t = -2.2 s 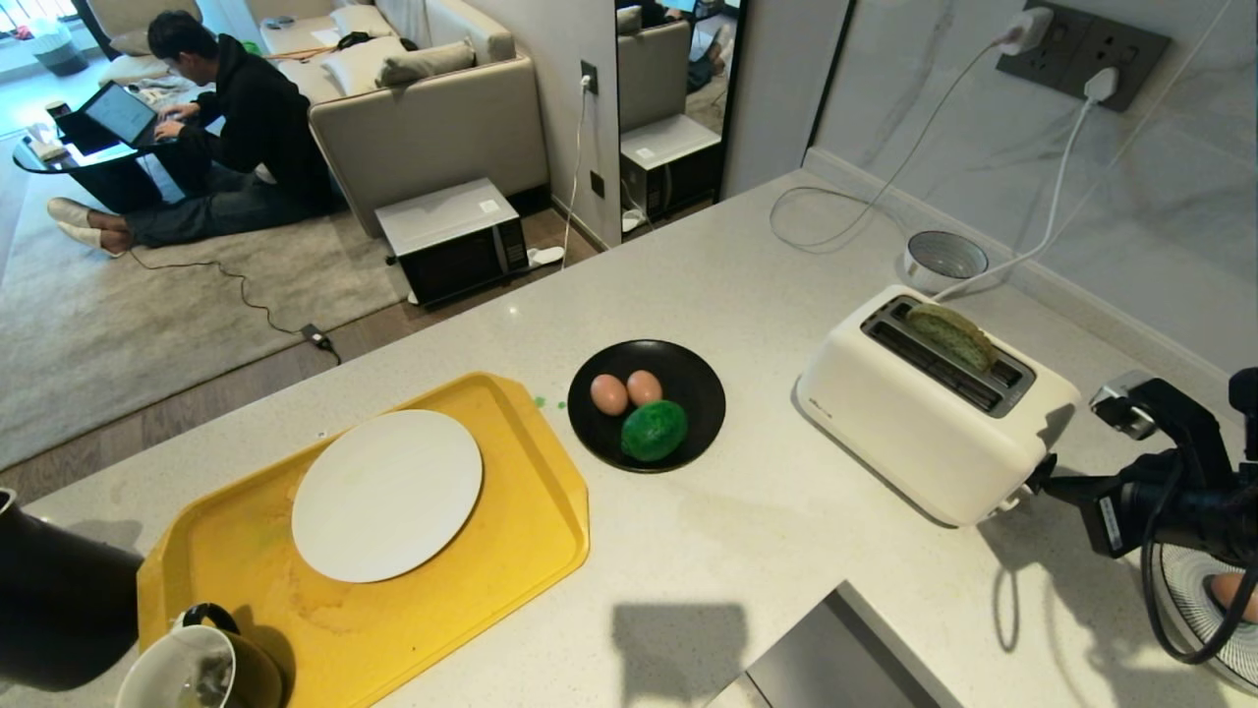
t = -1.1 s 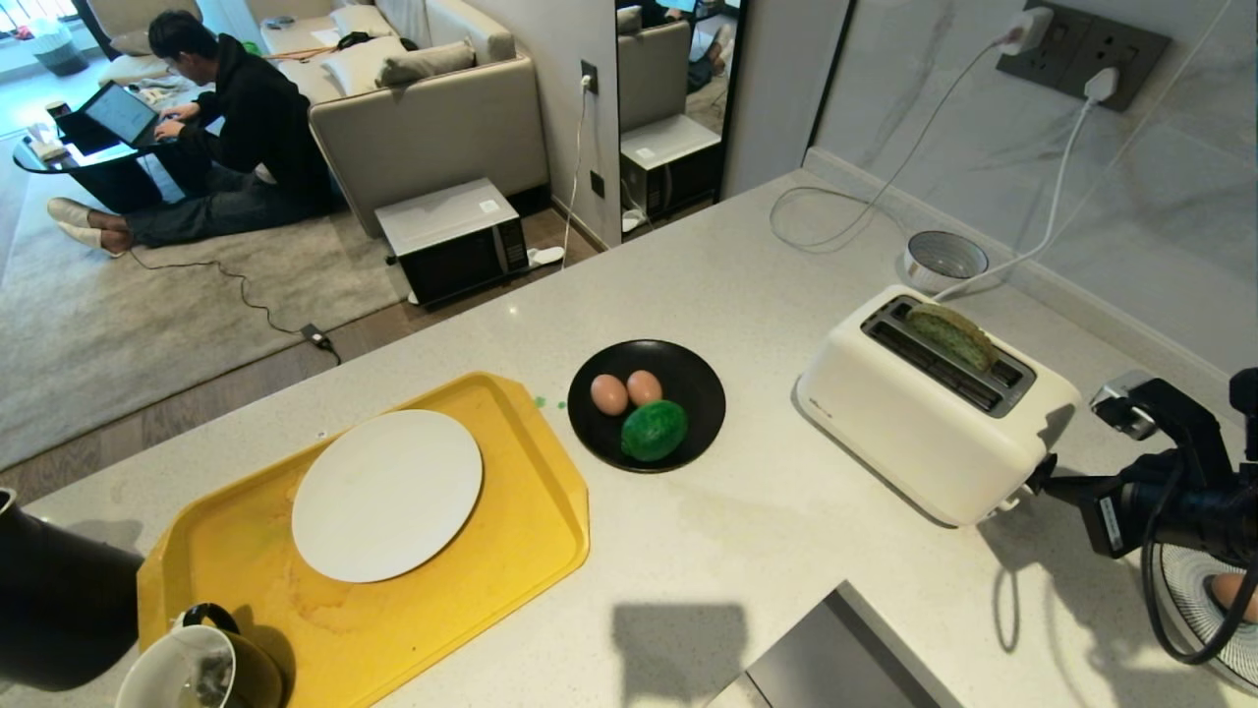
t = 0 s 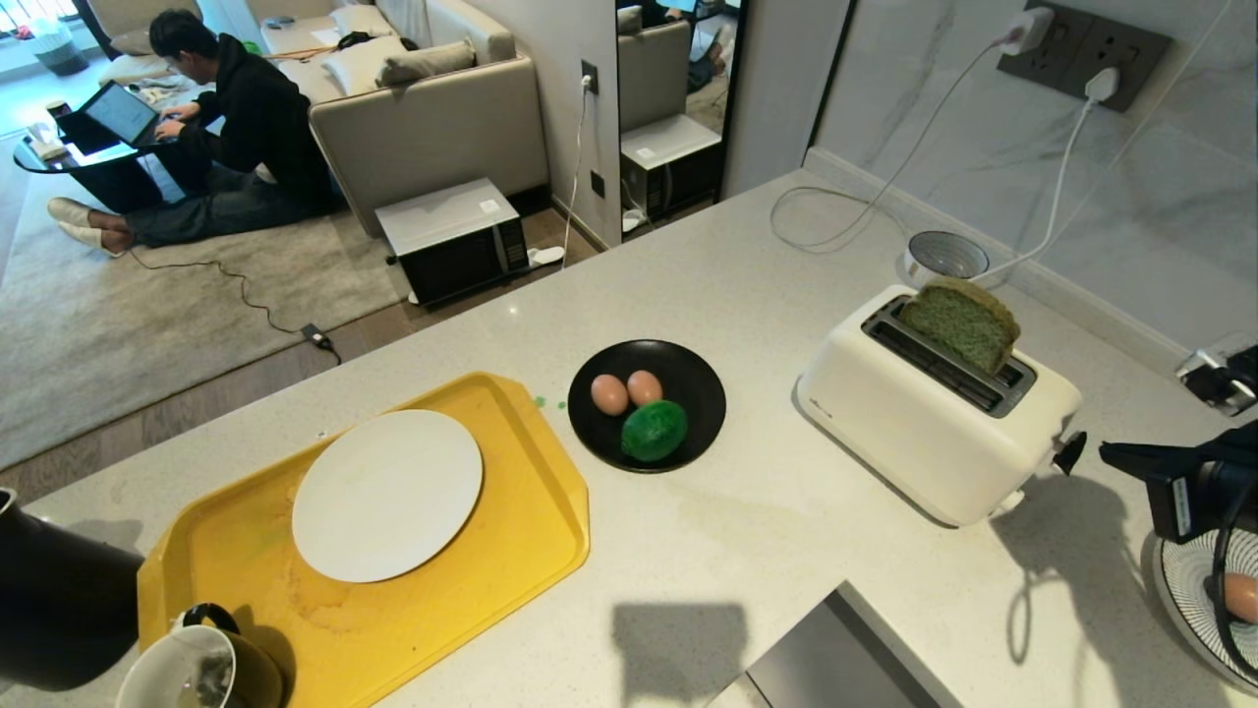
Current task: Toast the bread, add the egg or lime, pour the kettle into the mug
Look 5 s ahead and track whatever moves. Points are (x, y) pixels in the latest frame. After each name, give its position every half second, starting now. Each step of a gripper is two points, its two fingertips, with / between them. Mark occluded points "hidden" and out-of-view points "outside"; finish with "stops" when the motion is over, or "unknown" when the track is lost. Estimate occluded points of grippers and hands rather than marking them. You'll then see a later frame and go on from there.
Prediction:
robot's right gripper: (1088, 445)/(1090, 444) (1137, 423)/(1139, 423) (1220, 450)/(1222, 450) (1230, 521)/(1232, 521) (1190, 464)/(1191, 464) (1228, 442)/(1230, 442) (1250, 441)/(1253, 440) (1232, 412)/(1234, 412) (1211, 423)/(1213, 423) (1190, 423)/(1192, 423) (1188, 421)/(1190, 420)

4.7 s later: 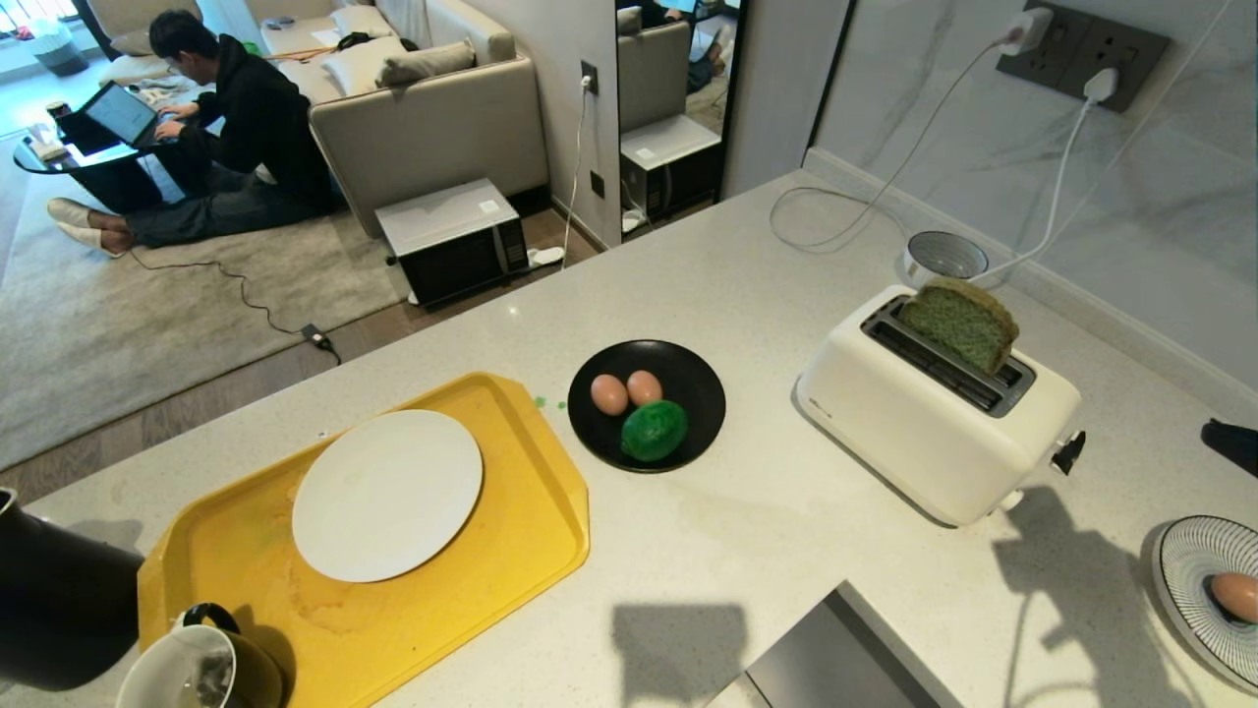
robot's right gripper: (1188, 423)/(1190, 422) (1187, 421)/(1189, 420) (1184, 416)/(1186, 416) (1201, 413)/(1203, 412) (1227, 407)/(1229, 407) (1219, 405)/(1221, 405) (1167, 342)/(1169, 341) (1089, 328)/(1091, 327) (1041, 322)/(1042, 322) (1029, 316)/(1047, 313) (982, 321)/(1040, 308)

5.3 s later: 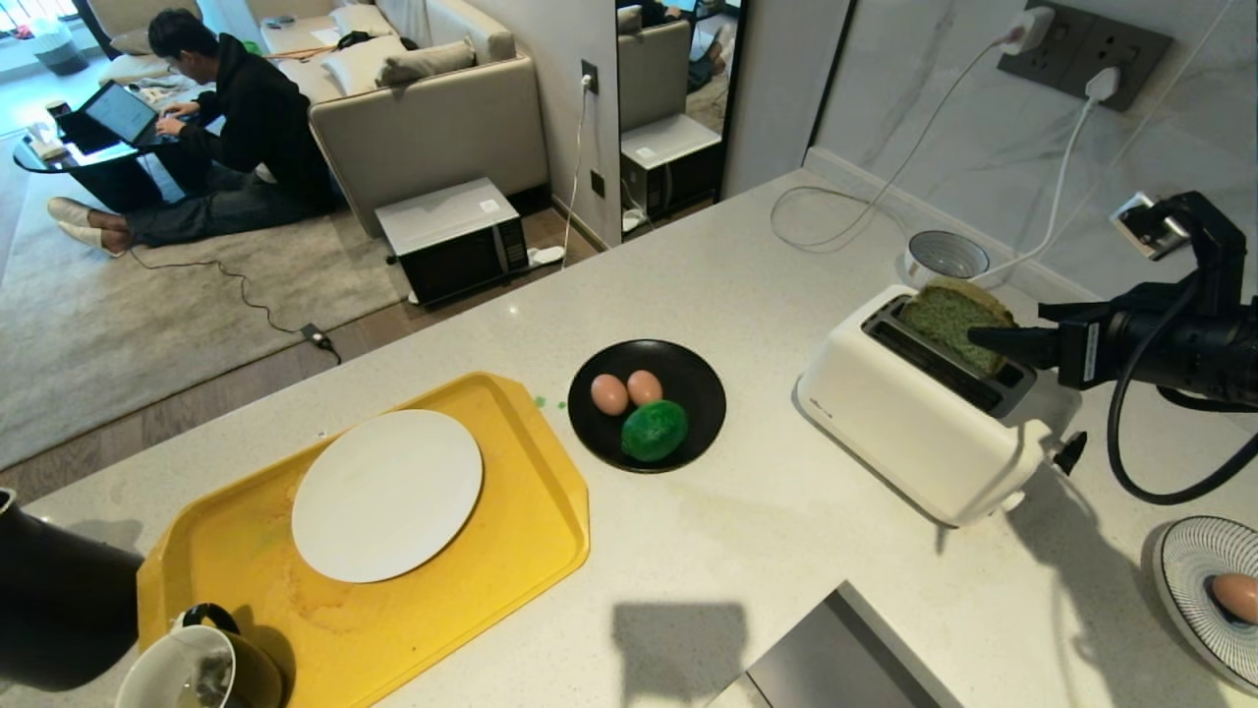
green bread slice: (955, 336) (955, 336) (955, 335) (976, 324) (1062, 290) (1139, 272) (1155, 272) (1148, 281) (1138, 291) (958, 362) (825, 427)
black toaster lever: (1069, 452) (1069, 452) (1069, 452) (1070, 452) (1071, 452) (1070, 449) (1206, 533) hidden hidden hidden hidden
robot's right gripper: (958, 326)/(1024, 304) (937, 327)/(1008, 296) (950, 317)/(988, 300) (973, 303)/(976, 302) (1071, 260)/(1074, 259) (1196, 238)/(1200, 236) (1213, 240)/(1218, 238) (1203, 248)/(1208, 247) (1168, 264)/(1172, 262) (982, 333)/(985, 331) (831, 399)/(833, 396)

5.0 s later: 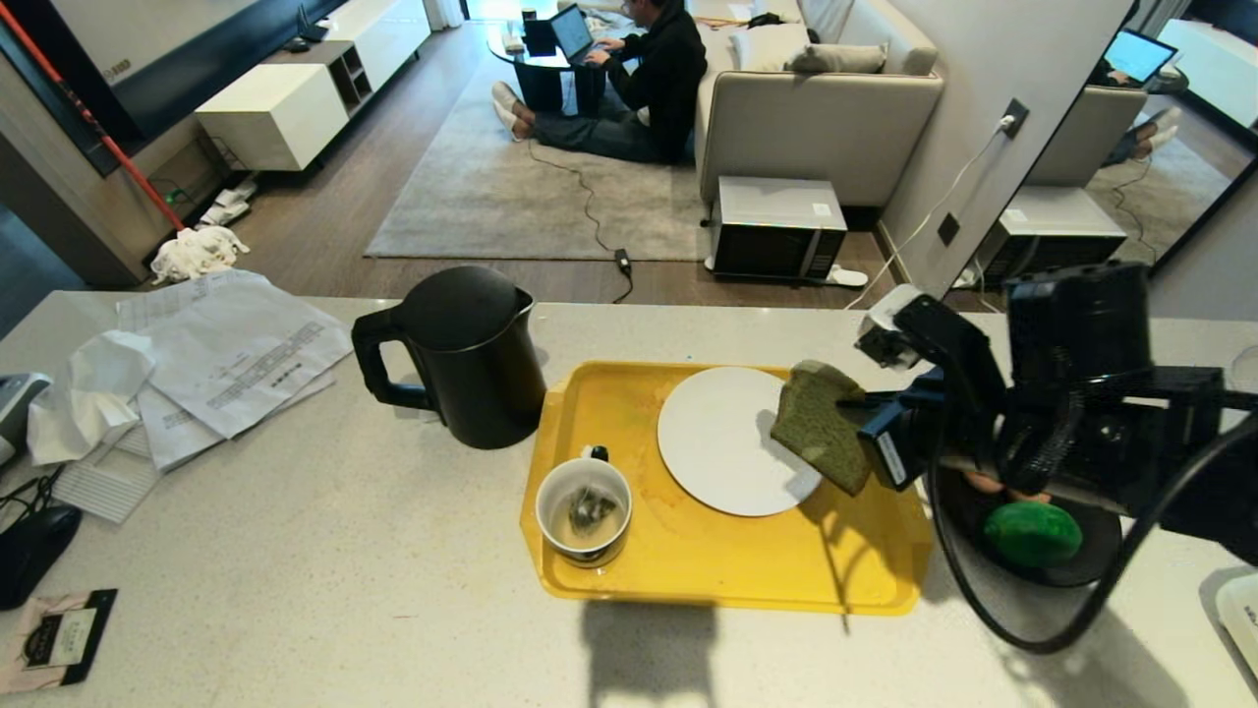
green bread slice: (825, 427) (774, 440) (772, 437) (766, 430) (741, 427) (712, 425) (718, 439) (738, 451) (759, 462) stops
robot's right gripper: (831, 399)/(833, 396) (760, 427)/(762, 425) (750, 436)/(753, 434) (756, 417)/(758, 415) (738, 390)/(741, 389) (705, 384)/(708, 383) (732, 428)/(735, 427) (777, 445)/(780, 444) (785, 447)/(788, 447) (793, 444)/(795, 443) (772, 459)/(821, 445)

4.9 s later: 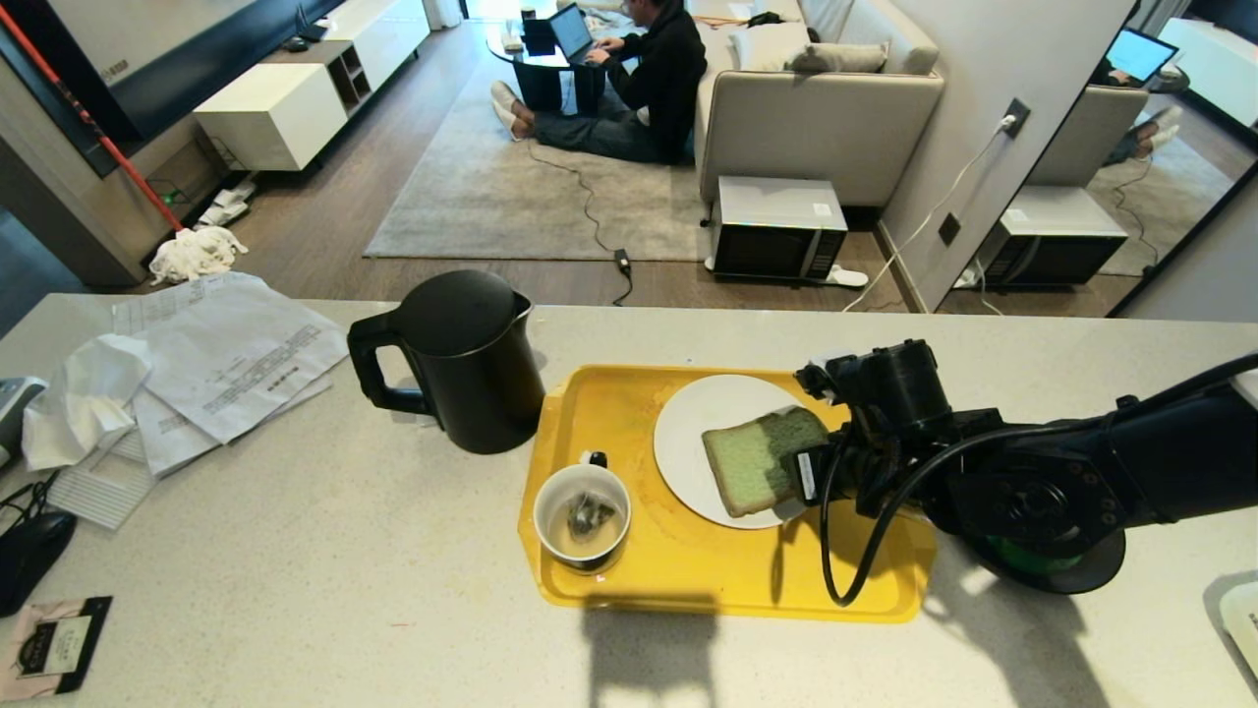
robot's right gripper: (774, 458)/(819, 446) (764, 449)/(833, 428) (786, 415)/(858, 391) (943, 374)/(945, 373) (1212, 349)/(1215, 349) outside outside outside outside outside outside

